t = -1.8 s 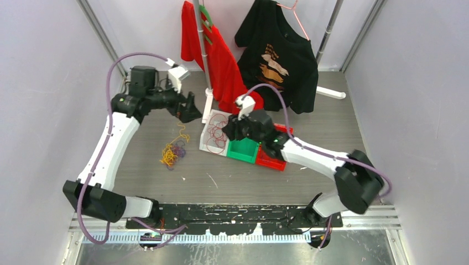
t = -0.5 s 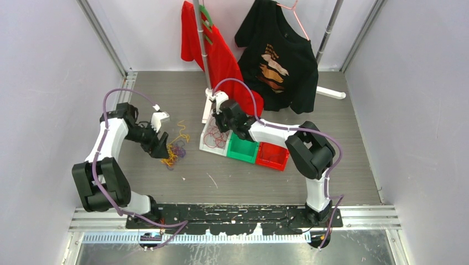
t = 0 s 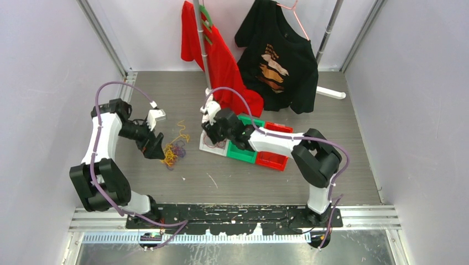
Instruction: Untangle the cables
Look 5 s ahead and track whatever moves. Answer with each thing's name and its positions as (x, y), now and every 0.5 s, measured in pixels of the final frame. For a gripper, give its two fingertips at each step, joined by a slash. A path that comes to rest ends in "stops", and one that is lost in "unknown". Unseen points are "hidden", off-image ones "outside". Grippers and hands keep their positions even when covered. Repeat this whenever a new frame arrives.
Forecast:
yellow cable: (173, 149) (173, 149) (173, 149) (173, 149) (173, 149) (173, 149) (172, 149) (167, 150) (165, 152) stops
coiled red cable: (215, 138) (215, 138) (217, 138) (222, 138) (226, 137) (227, 136) (227, 136) (228, 133) (228, 133) (230, 134) (233, 136)
white bin: (218, 132) (218, 132) (219, 133) (222, 134) (225, 135) (225, 135) (225, 135) (225, 135) (225, 135) (229, 136) (232, 137)
green bin: (246, 140) (246, 140) (247, 140) (251, 141) (253, 142) (254, 142) (254, 142) (254, 142) (254, 142) (258, 142) (261, 142)
red bin: (275, 146) (275, 146) (276, 147) (279, 148) (282, 149) (282, 149) (282, 149) (282, 149) (283, 149) (287, 147) (291, 146)
robot's left gripper: (158, 143)/(165, 157) (158, 143)/(164, 156) (158, 144)/(164, 157) (151, 137)/(161, 149) (154, 147)/(163, 158) (162, 157)/(167, 165) (163, 156)/(163, 157) (161, 151)/(161, 152) (161, 154)/(161, 154) (162, 153)/(162, 154) (165, 149)/(165, 149)
robot's right gripper: (209, 134)/(217, 127) (206, 142)/(210, 137) (218, 130)/(219, 128) (223, 131)/(228, 126) (217, 128)/(222, 124) (215, 130)/(221, 125) (210, 128)/(213, 125) (182, 138)/(190, 130) (175, 142)/(183, 137) (181, 144)/(190, 139) (179, 149)/(189, 142)

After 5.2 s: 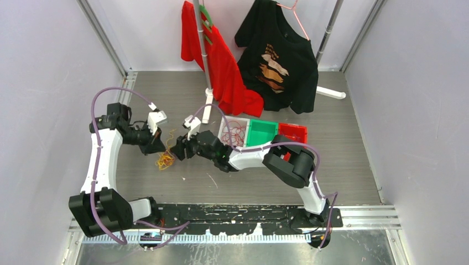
yellow cable: (166, 156) (166, 155) (167, 154) (161, 148) (166, 147) (169, 147) (160, 147) (154, 152) (152, 161) stops
purple cable: (173, 154) (174, 154) (179, 158) (180, 160) (195, 160) (194, 154) (178, 157) (168, 161) (168, 164) stops
robot's left gripper: (165, 149)/(166, 149) (166, 148)/(166, 148) (160, 144)/(160, 145) (141, 133)/(141, 134) (137, 132)/(137, 132) (137, 140)/(138, 140) (146, 129)/(146, 129) (149, 136)/(150, 136) (136, 143)/(140, 145) (134, 151)/(143, 156) (139, 142)/(150, 148)
robot's right gripper: (171, 149)/(180, 142) (178, 148)/(180, 146) (195, 155)/(195, 155) (211, 170)/(211, 170) (236, 166)/(236, 166) (238, 154)/(238, 154) (216, 175)/(224, 168) (182, 144)/(193, 137) (166, 145)/(177, 137) (164, 148)/(165, 147) (163, 136)/(163, 136)

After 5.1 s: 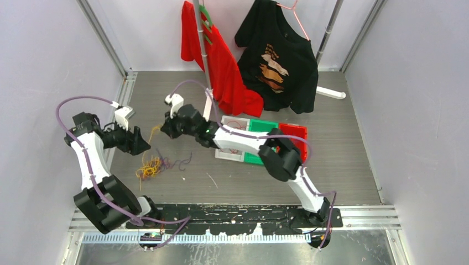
yellow cable: (149, 162) (171, 133) (169, 146) (171, 149) (172, 150) (175, 151) (175, 148) (174, 135) (177, 130) (182, 136) (180, 141)
purple cable: (167, 165) (182, 157) (183, 160) (185, 162) (186, 162) (189, 163) (193, 173) (191, 168) (192, 168) (188, 163) (182, 159)
robot's left gripper: (139, 140)/(150, 146) (147, 134)/(154, 141) (163, 133)/(166, 138) (165, 131)/(165, 132) (168, 134)/(171, 140) (173, 136)/(173, 136) (171, 126)/(171, 126) (174, 118)/(174, 118) (171, 112)/(171, 112) (163, 107)/(173, 113) (172, 139)/(175, 143)
robot's right gripper: (161, 130)/(161, 130) (158, 116)/(158, 116) (159, 113)/(159, 113) (165, 119)/(165, 119) (165, 118)/(165, 118) (167, 122)/(171, 117) (188, 138)/(199, 127) (178, 149)/(188, 139) (185, 148)/(185, 148) (192, 152)/(192, 152) (179, 136)/(179, 136)

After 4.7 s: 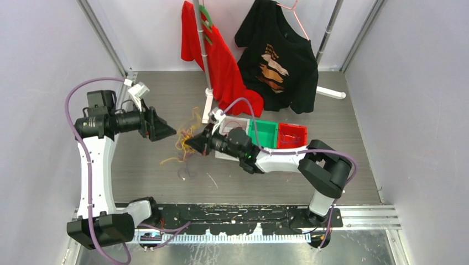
yellow cable: (185, 140) (177, 142) (179, 142) (180, 141) (179, 138) (179, 135) (175, 131) (172, 124) (174, 130) (177, 137) (174, 139)
purple cable: (186, 160) (180, 158) (178, 153) (175, 151) (174, 146) (170, 141) (164, 137) (159, 131) (162, 137) (166, 142) (169, 150)
short red cable: (185, 138) (179, 137) (177, 139) (177, 139) (175, 137) (170, 132) (162, 127) (155, 119) (160, 124) (164, 129) (166, 133)
robot's left gripper: (168, 123)/(176, 130) (173, 140)/(175, 144) (173, 140)/(173, 141) (172, 139)/(172, 139) (172, 138)/(172, 138) (165, 131)/(165, 131) (151, 127)/(151, 127) (147, 123)/(147, 123) (160, 122)/(160, 122) (163, 129)/(163, 129) (164, 134)/(164, 134)
robot's right gripper: (186, 141)/(186, 141) (177, 139)/(177, 138) (179, 137)/(179, 136) (189, 131)/(191, 130) (182, 133)/(182, 133) (201, 125)/(201, 125) (218, 115)/(218, 115) (224, 115)/(224, 115) (200, 142)/(212, 135) (175, 120)/(187, 112) (169, 122)/(170, 122)

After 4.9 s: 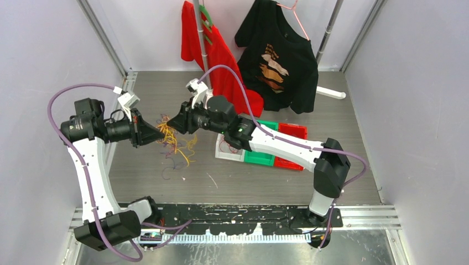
yellow cable: (174, 139) (174, 139) (175, 144) (175, 155) (175, 155) (175, 155) (175, 153) (172, 153) (172, 156) (177, 156) (181, 151)
purple cable: (169, 150) (166, 147) (164, 154) (165, 172) (165, 172) (165, 171) (168, 167) (168, 164) (168, 159) (167, 153) (168, 149)
short red cable: (166, 133) (167, 133) (167, 142) (166, 163) (166, 163) (166, 161) (167, 155) (168, 149) (170, 144) (171, 140) (170, 138)
robot's left gripper: (164, 134)/(165, 134) (161, 135)/(161, 136) (156, 134)/(158, 136) (157, 140)/(161, 144) (157, 154)/(165, 160) (162, 154)/(166, 156) (164, 142)/(164, 142) (166, 139)/(166, 139) (170, 137)/(170, 137) (170, 135)/(170, 135) (163, 131)/(163, 132)
robot's right gripper: (168, 123)/(171, 121) (178, 119)/(178, 119) (187, 115)/(187, 115) (191, 117)/(192, 117) (200, 134)/(205, 131) (200, 136)/(203, 134) (194, 142)/(201, 138) (174, 144)/(185, 135) (170, 144)/(181, 135) (183, 131)/(191, 127) (204, 130)/(204, 130)

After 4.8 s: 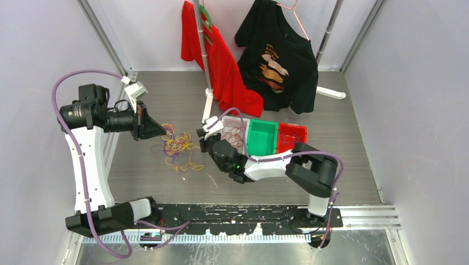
short red cable: (171, 138) (169, 138) (166, 138) (166, 138) (167, 137) (169, 136) (172, 136) (176, 137) (179, 136) (180, 132) (181, 127)
robot's left gripper: (166, 130)/(166, 131) (158, 133)/(159, 133) (152, 128)/(152, 128) (158, 130)/(158, 130) (163, 134)/(164, 134) (166, 128)/(167, 128) (163, 126)/(173, 142) (161, 138)/(168, 146) (169, 140)/(172, 146) (169, 137)/(169, 137) (174, 133)/(174, 134)
robot's right gripper: (198, 129)/(199, 129) (208, 125)/(208, 125) (217, 129)/(217, 129) (202, 132)/(209, 127) (174, 144)/(183, 132) (164, 140)/(172, 129) (167, 131)/(167, 131) (174, 129)/(174, 129) (175, 137)/(175, 137) (176, 136)/(182, 130) (170, 134)/(181, 126)

